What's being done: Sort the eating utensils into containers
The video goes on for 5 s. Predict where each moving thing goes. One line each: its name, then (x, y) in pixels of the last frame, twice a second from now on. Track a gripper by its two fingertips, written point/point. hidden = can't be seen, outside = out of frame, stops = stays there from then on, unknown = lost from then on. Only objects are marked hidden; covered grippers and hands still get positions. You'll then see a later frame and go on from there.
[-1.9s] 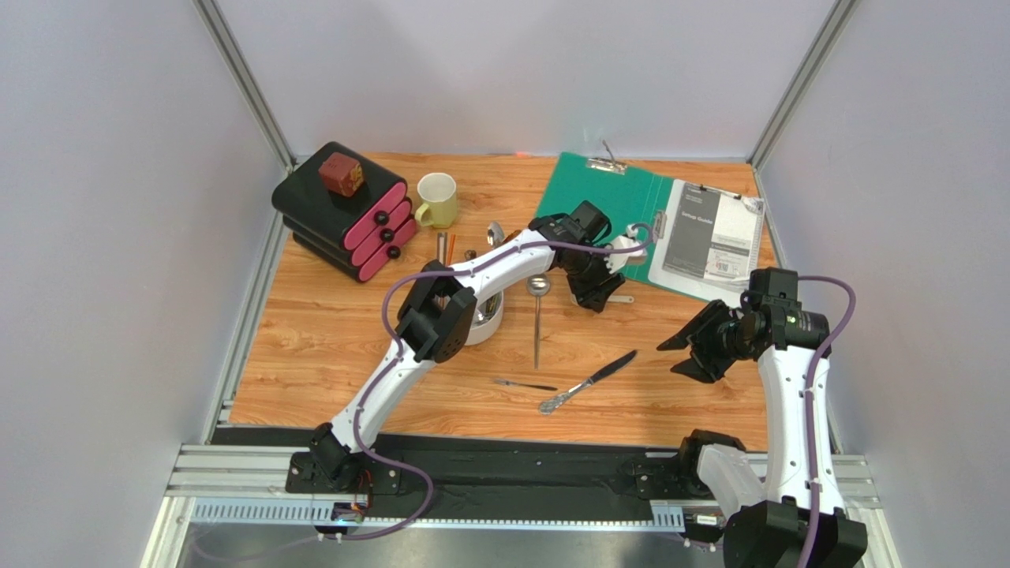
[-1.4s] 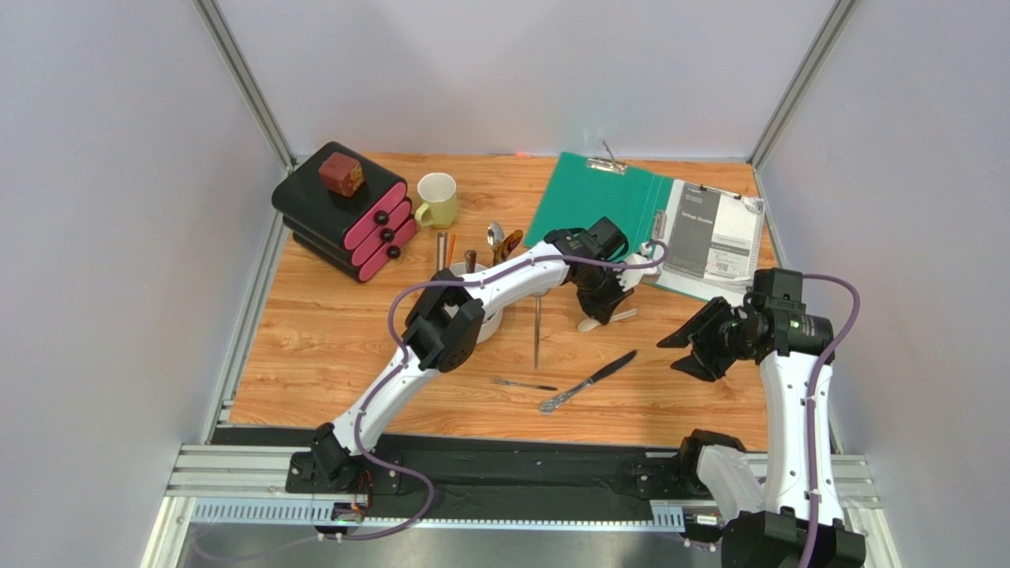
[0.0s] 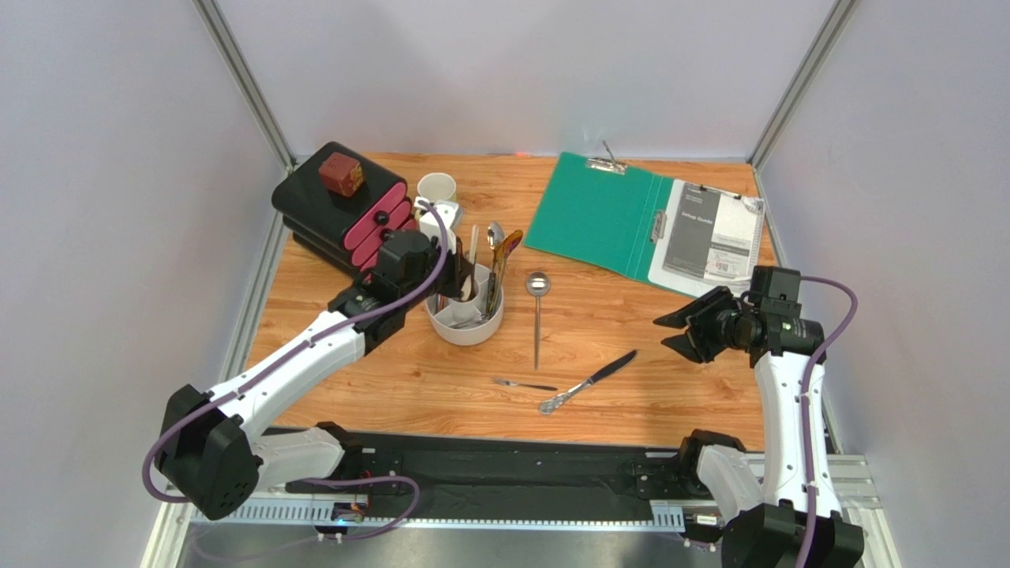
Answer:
cream spoon: (472, 262) (441, 265) hidden hidden hidden hidden hidden hidden hidden hidden hidden
robot's left gripper: (471, 264)/(471, 264) (438, 264)/(438, 264) (455, 262)/(455, 262) (461, 263)/(461, 263) (458, 273)/(464, 274) (437, 259)/(448, 261) (494, 316)/(502, 325) (514, 314)/(521, 323) (538, 313)/(544, 319) (512, 348)/(516, 353) (568, 344)/(571, 347)
robot's right gripper: (657, 321)/(664, 339) (657, 320)/(664, 337) (657, 320)/(664, 338) (655, 320)/(662, 337) (653, 316)/(660, 332) (647, 314)/(654, 330) (637, 310)/(646, 326) (633, 309)/(641, 325) (632, 310)/(640, 326) stops

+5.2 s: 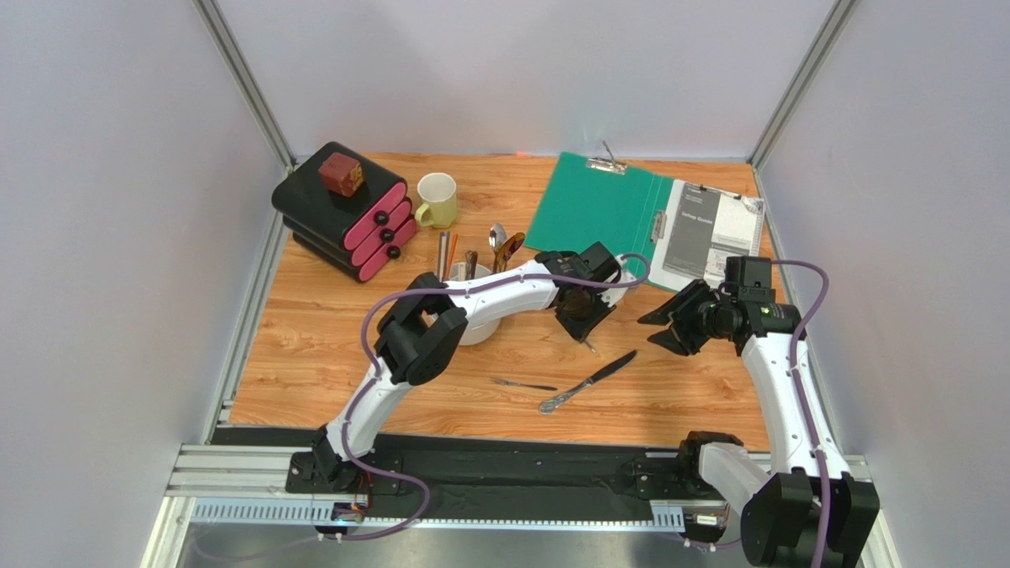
robot's left gripper: (580, 337)/(583, 341) (536, 278)/(539, 282) (558, 326)/(558, 327) (578, 321)/(578, 322) (589, 315)/(591, 318) (558, 271)/(566, 280) (562, 290)/(569, 298) (567, 305)/(573, 313) (566, 301)/(571, 308) (575, 313)/(576, 315) (588, 340)/(588, 340)
robot's right gripper: (640, 321)/(650, 336) (641, 327)/(650, 343) (640, 328)/(650, 344) (637, 333)/(647, 349) (635, 339)/(644, 355) (634, 344)/(644, 360) stops

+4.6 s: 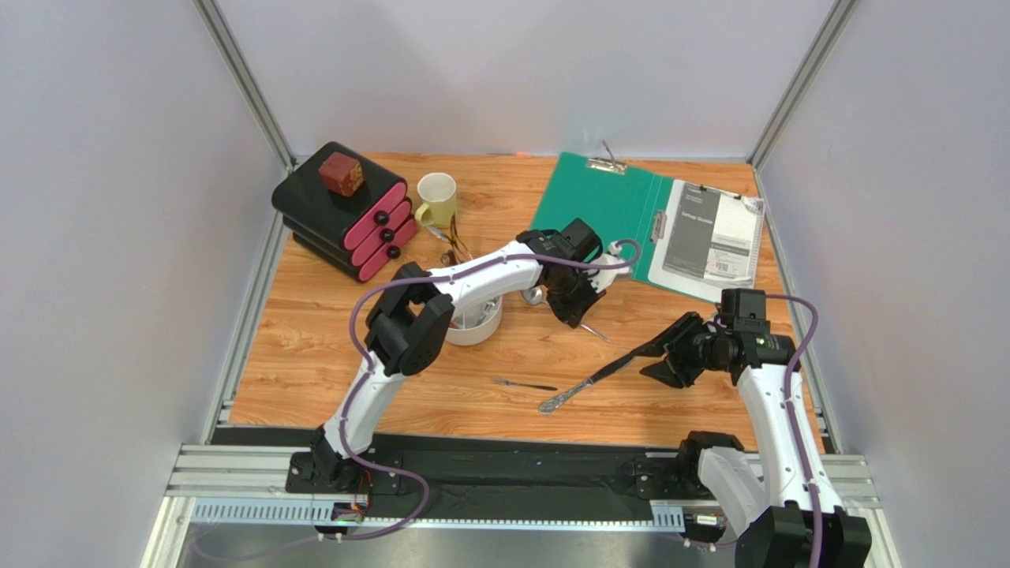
long metal spoon with round bowl: (562, 311) (565, 311) (566, 305) (567, 295) (567, 295) (567, 296) (568, 303) (574, 319) (574, 324) (574, 321) (573, 283)
robot's left gripper: (576, 327)/(577, 327) (598, 334)/(598, 334) (595, 315)/(596, 316) (581, 282)/(585, 286) (571, 282)/(578, 289) (566, 289)/(574, 296) (567, 299)/(574, 306) (580, 320)/(580, 320) (578, 323)/(580, 326) (578, 328)/(578, 328) (579, 287)/(579, 287)

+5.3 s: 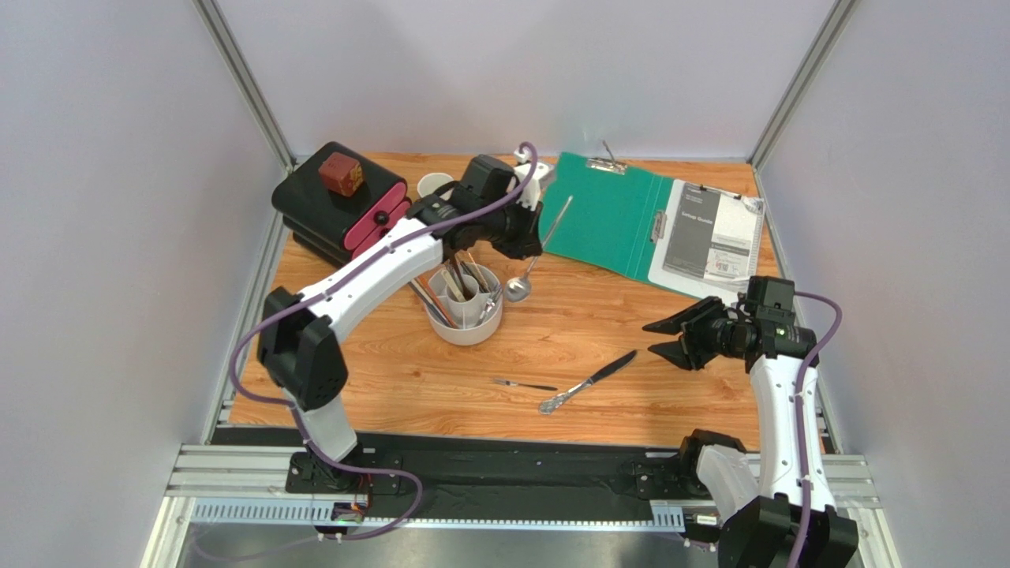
long metal spoon with round bowl: (537, 252) (492, 252) (461, 246) (457, 249) (455, 256) (463, 239) (467, 250) (484, 263) (504, 262) (519, 263) (524, 263)
robot's left gripper: (540, 250)/(540, 250) (478, 227)/(478, 227) (461, 243)/(461, 243) (457, 240)/(457, 240) (452, 253)/(452, 253) (462, 232)/(462, 232) (460, 250)/(460, 250) (455, 248)/(455, 248) (476, 220)/(476, 220) (521, 202)/(525, 203) (528, 250)/(534, 249)
robot's right gripper: (645, 328)/(650, 346) (648, 314)/(652, 332) (649, 311)/(653, 329) (649, 313)/(653, 331) (647, 317)/(652, 335) (647, 318)/(653, 335) (641, 326)/(648, 342) (637, 342)/(645, 357) (635, 344)/(645, 362) (634, 312)/(645, 333) (633, 290)/(644, 308)

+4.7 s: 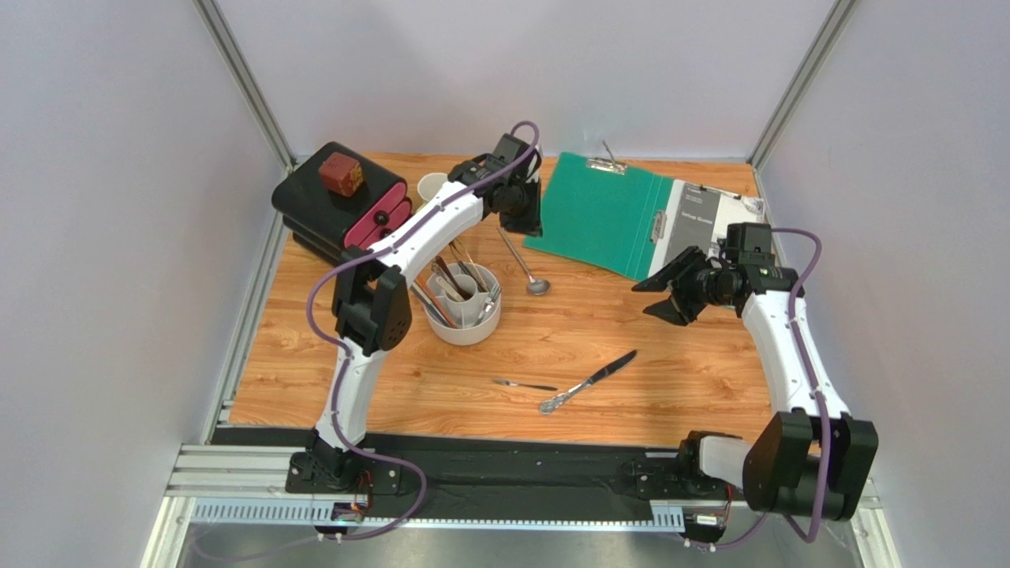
long metal spoon with round bowl: (524, 263) (524, 263) (524, 263) (524, 263) (524, 263) (524, 264) (519, 255) (502, 200) (464, 232) (460, 243) (464, 250)
robot's left gripper: (537, 234)/(540, 234) (526, 243)/(533, 241) (516, 265)/(522, 262) (515, 264)/(520, 262) (519, 262)/(524, 260) (523, 268)/(523, 268) (523, 263)/(523, 263) (494, 193)/(494, 193) (465, 236)/(465, 236) (458, 244)/(458, 244) (464, 254)/(464, 254)
robot's right gripper: (635, 289)/(645, 308) (632, 294)/(642, 312) (626, 314)/(637, 332) (625, 319)/(635, 337) (628, 318)/(637, 335) (631, 316)/(639, 334) (629, 322)/(637, 340) (631, 317)/(639, 334) (627, 316)/(635, 332) (625, 323)/(634, 339) (621, 323)/(630, 338)

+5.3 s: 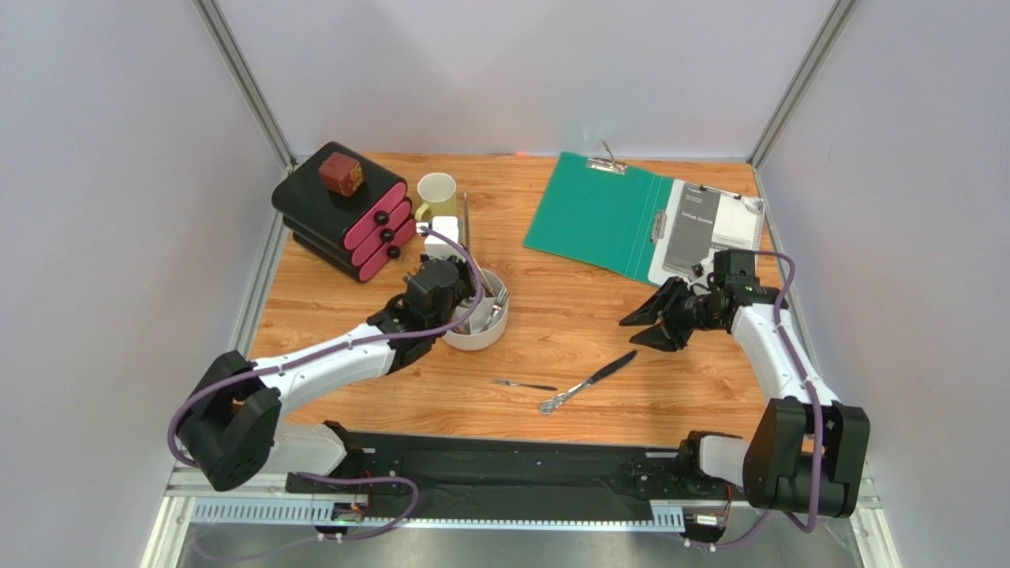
long metal spoon with round bowl: (467, 252) (467, 280) (466, 268) (462, 257) hidden hidden hidden hidden hidden hidden hidden
robot's left gripper: (470, 258)/(470, 258) (462, 281)/(462, 281) (460, 277)/(460, 277) (461, 239)/(461, 239) (407, 281)/(407, 281) (425, 307)/(425, 307) (418, 330)/(418, 330) (426, 330)/(426, 330) (430, 315)/(430, 315) (429, 284)/(432, 290) (429, 260)/(438, 273)
robot's right gripper: (621, 323)/(630, 338) (621, 323)/(630, 338) (622, 322)/(631, 336) (623, 323)/(630, 339) (622, 324)/(628, 341) (620, 322)/(627, 339) (618, 329)/(624, 345) (617, 328)/(623, 345) (614, 333)/(620, 350) stops

